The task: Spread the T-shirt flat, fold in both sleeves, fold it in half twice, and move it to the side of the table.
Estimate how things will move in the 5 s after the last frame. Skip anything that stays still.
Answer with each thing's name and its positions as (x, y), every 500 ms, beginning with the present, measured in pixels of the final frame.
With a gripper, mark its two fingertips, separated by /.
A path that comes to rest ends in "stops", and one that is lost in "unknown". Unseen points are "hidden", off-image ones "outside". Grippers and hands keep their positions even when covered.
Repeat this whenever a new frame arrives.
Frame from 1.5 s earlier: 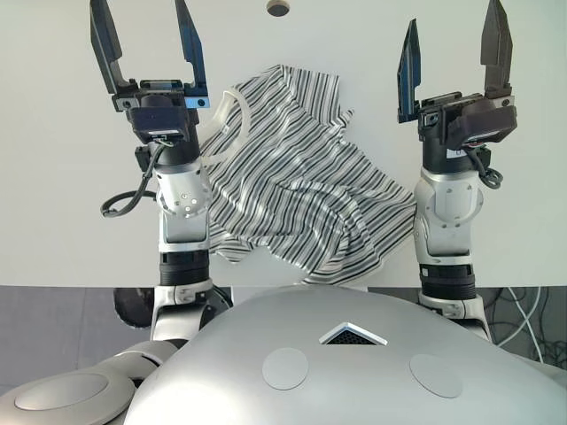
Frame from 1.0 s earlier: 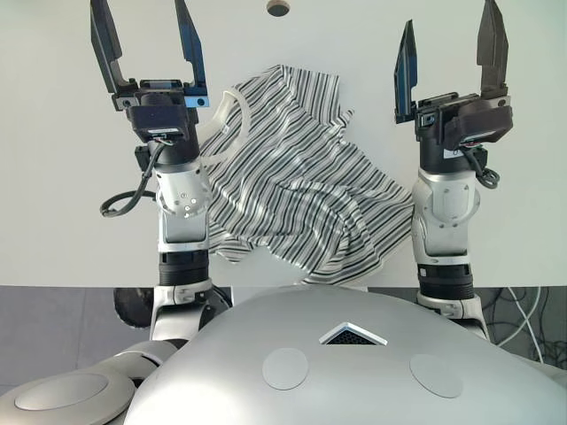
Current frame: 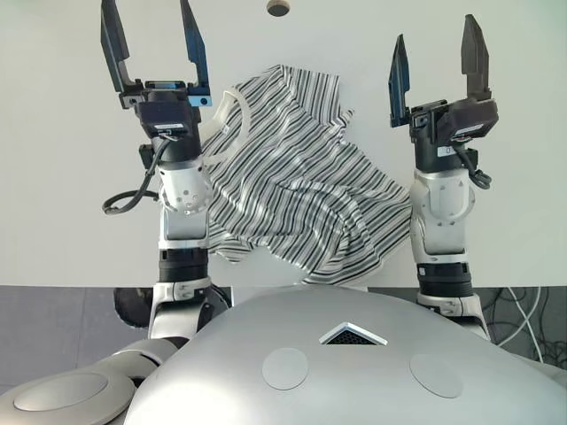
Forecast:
striped T-shirt: (293, 179) (293, 178) (292, 178) (286, 175) (279, 171) (276, 169) (276, 169) (304, 155) (302, 140) (291, 137) (292, 137)
left gripper: (105, 0)/(182, 0) (155, 53)/(205, 64) (206, 106)/(227, 128) (214, 111)/(227, 138) (168, 36)/(207, 72) (178, 101)/(207, 141) (182, 193)/(191, 223) (187, 128)/(196, 159) (186, 79)/(194, 111) (172, 50)/(187, 84) (202, 90)/(222, 127)
right gripper: (401, 34)/(469, 14) (382, 89)/(427, 62) (364, 144)/(385, 110) (354, 148)/(370, 111) (353, 81)/(385, 35) (314, 75)/(332, 29) (300, 89)/(305, 49) (355, 81)/(371, 41) (378, 82)/(401, 43) (395, 70)/(427, 35) (394, 109)/(429, 73)

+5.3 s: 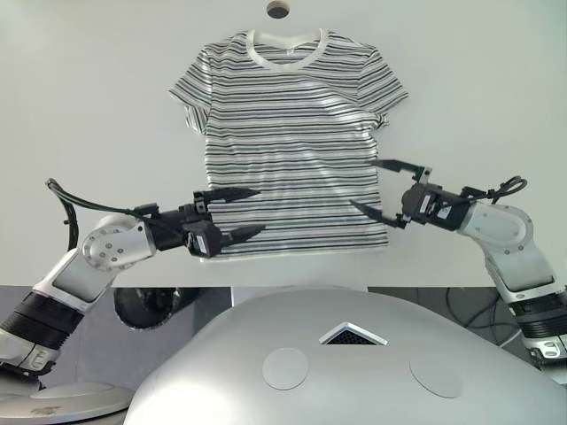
striped T-shirt: (292, 138) (295, 139) (298, 157) (299, 158) (299, 158) (299, 158) (299, 158) (301, 159) (302, 160) (304, 161) (307, 163)
left gripper: (262, 191)/(267, 227) (252, 204)/(253, 234) (245, 229)/(243, 261) (213, 166)/(209, 188) (180, 104)/(175, 115) (200, 109)/(190, 121) (198, 106)/(193, 113) (207, 98)/(204, 103) (221, 90)/(217, 95) (247, 94)/(248, 100) (283, 105)/(291, 113)
right gripper: (349, 200)/(369, 162) (359, 233)/(362, 197) (367, 247)/(369, 211) (431, 152)/(465, 112) (494, 57)/(560, 12) (485, 63)/(549, 22) (466, 74)/(529, 32) (458, 79)/(518, 38) (452, 83)/(511, 42) (456, 92)/(510, 62) (469, 106)/(514, 91)

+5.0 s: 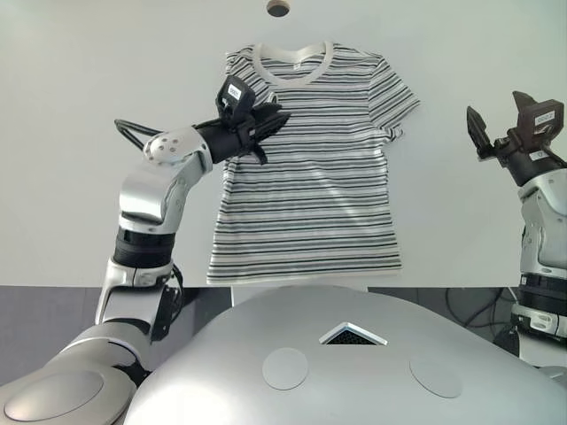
left gripper: (283, 105)/(291, 113) (278, 105)/(287, 116) (273, 105)/(282, 118) (271, 104)/(281, 117) (270, 102)/(280, 115) stops
right gripper: (469, 106)/(514, 91) (440, 107)/(469, 98) (412, 107)/(424, 104) (405, 104)/(419, 100) (402, 102)/(415, 97) (406, 92)/(412, 89) (412, 95)/(423, 91) (412, 101)/(421, 97) (407, 98)/(414, 95) (402, 101)/(408, 98) (397, 92)/(402, 89)

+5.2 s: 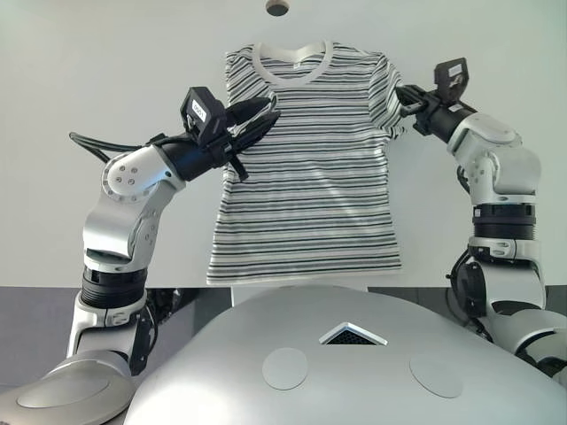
left gripper: (271, 99)/(281, 112) (274, 98)/(283, 111) (274, 95)/(283, 108) (248, 161)/(250, 174) (221, 228)/(216, 241) (242, 255)/(227, 268) (223, 230)/(211, 248) (221, 232)/(207, 251) (229, 252)/(211, 268) (231, 262)/(215, 274) (228, 265)/(219, 273)
right gripper: (395, 89)/(400, 86) (332, 81)/(337, 78) (314, 107)/(322, 104) (365, 162)/(372, 151) (416, 218)/(423, 199) (425, 236)/(431, 213) (421, 246)/(427, 218) (416, 248)/(423, 218) (412, 245)/(419, 215) (410, 249)/(414, 220) (410, 259)/(410, 231)

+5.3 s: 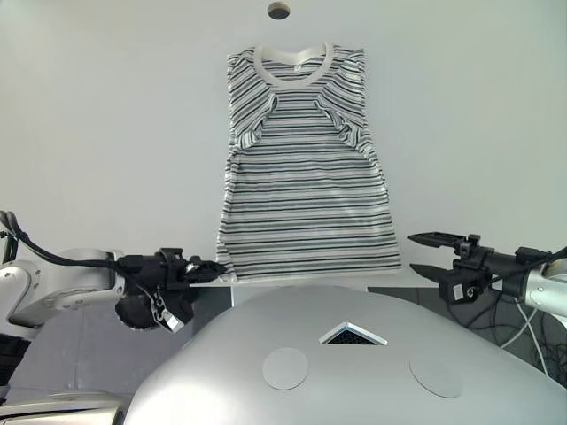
striped T-shirt: (301, 169) (302, 169) (303, 169) (307, 169) (311, 163) (308, 145) (305, 130) (302, 120) (301, 117) stops
left gripper: (227, 267)/(221, 272) (232, 263)/(227, 267) (237, 256)/(233, 261) (234, 248)/(229, 254) (218, 219)/(215, 226) (202, 155)/(202, 161) (194, 102)/(197, 109) (199, 67)/(202, 75) (185, 43)/(201, 49) (165, 22)/(198, 24) (146, 0)/(195, 0)
right gripper: (409, 265)/(407, 237) (401, 267)/(393, 245) (397, 265)/(389, 252) (413, 252)/(405, 245) (433, 211)/(424, 201) (426, 144)/(420, 134) (413, 95)/(409, 85) (391, 75)/(389, 67) (369, 74)/(370, 63) (348, 78)/(351, 64) (327, 82)/(332, 65)

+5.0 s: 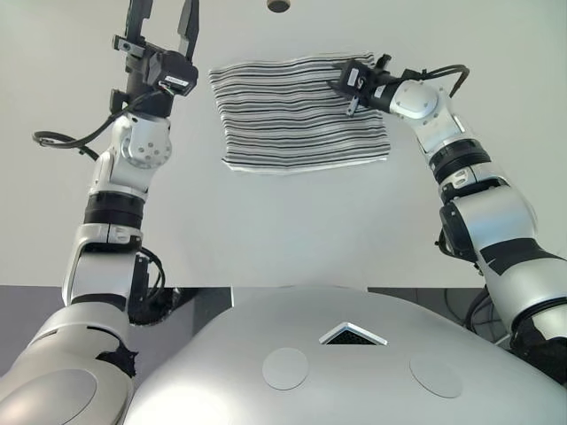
striped T-shirt: (300, 114) (303, 138) (305, 162) (307, 172) (308, 173) (308, 173) (308, 173) (308, 173) (309, 177) (311, 183) (312, 190)
left gripper: (146, 0)/(195, 0) (192, 42)/(225, 52) (237, 83)/(255, 104) (254, 138)/(259, 160) (252, 200)/(245, 218) (261, 225)/(246, 243) (260, 231)/(248, 243) (259, 231)/(248, 242) (261, 233)/(249, 245) (264, 237)/(252, 250) (267, 241)/(254, 256)
right gripper: (327, 82)/(332, 65) (325, 134)/(327, 117) (323, 186)/(322, 169) (345, 223)/(343, 202) (384, 250)/(383, 222) (381, 252)/(379, 223) (373, 255)/(366, 226) (372, 250)/(360, 221) (375, 249)/(362, 224) (380, 253)/(367, 234) (385, 256)/(372, 243)

